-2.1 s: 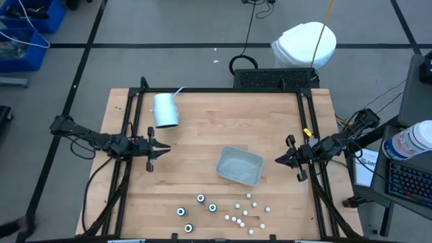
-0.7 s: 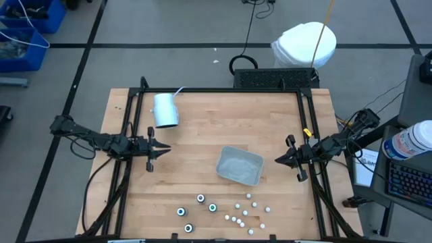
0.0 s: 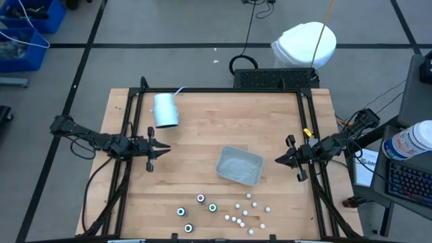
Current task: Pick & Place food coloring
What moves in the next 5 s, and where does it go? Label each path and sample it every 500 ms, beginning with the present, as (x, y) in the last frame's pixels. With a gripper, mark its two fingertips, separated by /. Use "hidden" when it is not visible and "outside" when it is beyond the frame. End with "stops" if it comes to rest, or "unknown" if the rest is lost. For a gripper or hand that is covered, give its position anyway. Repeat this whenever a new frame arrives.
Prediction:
robot's left gripper: (172, 147)/(172, 150) (172, 147)/(172, 150) (172, 147)/(172, 150) (172, 147)/(172, 150) (172, 147)/(172, 150) (170, 145)/(170, 148) (179, 157)/(179, 161) (184, 181)/(184, 184) (182, 195)/(182, 201) (184, 203)/(182, 220) (183, 201)/(181, 218)

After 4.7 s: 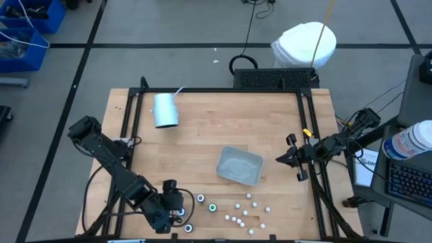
blue food coloring bottle with white cap: (182, 212) (182, 212) (182, 212) (182, 212) (182, 212) (183, 209) (187, 200) (206, 176) (223, 159) (231, 153) hidden
robot's left gripper: (184, 202)/(182, 219) (184, 204)/(182, 221) (183, 205)/(181, 221) (185, 204)/(182, 220) (184, 207)/(183, 216) (184, 211)/(183, 217) (190, 196)/(189, 204) (211, 164)/(212, 171) (224, 156)/(223, 163) (234, 151)/(234, 157) (233, 150)/(233, 155)

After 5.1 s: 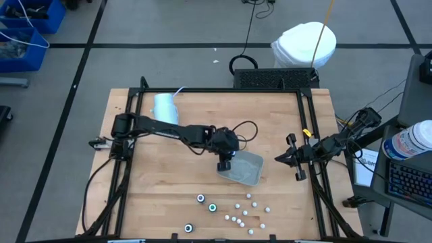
robot's left gripper: (233, 149)/(233, 155) (233, 148)/(233, 154) (231, 149)/(232, 155) (227, 142)/(228, 154) (213, 155)/(213, 160) (205, 154)/(205, 155) (214, 153)/(214, 153) (214, 156)/(214, 157) stops
robot's right gripper: (273, 160)/(273, 160) (273, 160)/(273, 160) (273, 160)/(273, 160) (273, 160)/(273, 160) (271, 161)/(271, 161) (271, 169)/(271, 169) (267, 170)/(267, 170) (264, 162)/(264, 162) (261, 152)/(261, 152) (260, 143)/(260, 143) (270, 150)/(270, 150)

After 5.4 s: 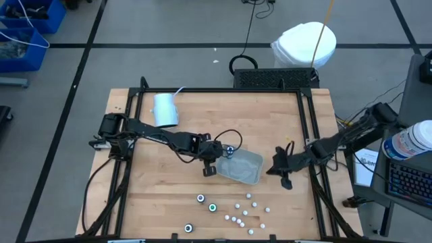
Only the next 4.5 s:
robot's left gripper: (216, 157)/(216, 157) (216, 158)/(216, 158) (216, 161)/(216, 162) (216, 159)/(216, 159) (215, 160)/(215, 161) (199, 153)/(199, 153) (186, 178)/(186, 178) (172, 194)/(172, 194) (180, 207)/(180, 214) (188, 218)/(186, 237)
robot's right gripper: (266, 173)/(266, 173) (259, 168)/(259, 168) (255, 156)/(255, 156) (256, 161)/(256, 161) (259, 161)/(259, 161) (261, 158)/(261, 158) (263, 167)/(263, 167) stops

